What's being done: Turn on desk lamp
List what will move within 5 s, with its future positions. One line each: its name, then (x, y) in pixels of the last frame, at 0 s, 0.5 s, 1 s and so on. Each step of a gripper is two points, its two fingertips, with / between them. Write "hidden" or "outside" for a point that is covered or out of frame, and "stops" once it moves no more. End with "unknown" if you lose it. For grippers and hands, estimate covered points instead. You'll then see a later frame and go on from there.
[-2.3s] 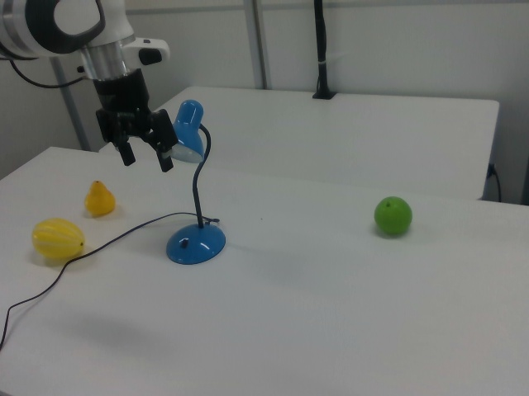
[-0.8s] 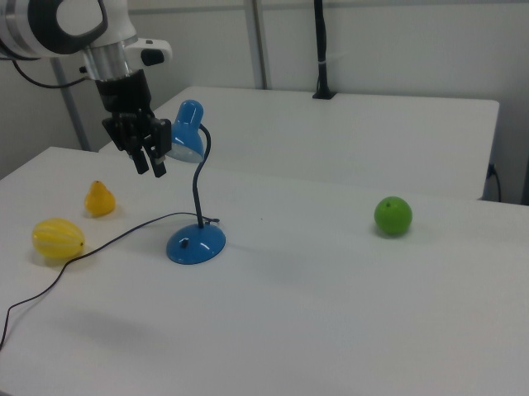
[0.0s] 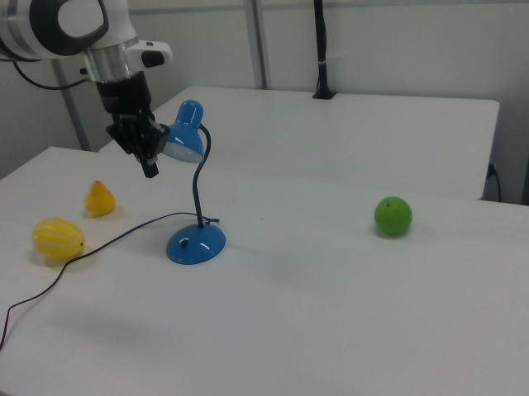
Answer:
gripper: (153, 175)/(153, 175) (138, 174)/(138, 174) (141, 184)/(141, 184) (153, 223)/(153, 223) (157, 241)/(156, 241) (171, 245)/(171, 244) (180, 239)/(180, 239) (184, 235)/(184, 235) stops

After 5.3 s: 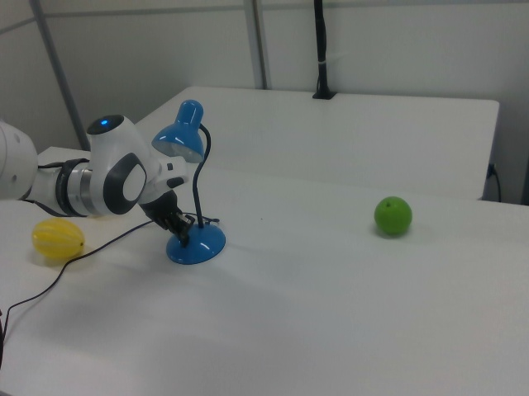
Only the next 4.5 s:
gripper: (187, 240)/(187, 240) (186, 242)/(186, 242) (188, 242)/(188, 242) (188, 241)/(188, 241) (184, 243)/(184, 243) (166, 238)/(165, 238) (149, 198)/(149, 198) (151, 175)/(150, 174) (163, 174)/(140, 169) (163, 167)/(131, 160)

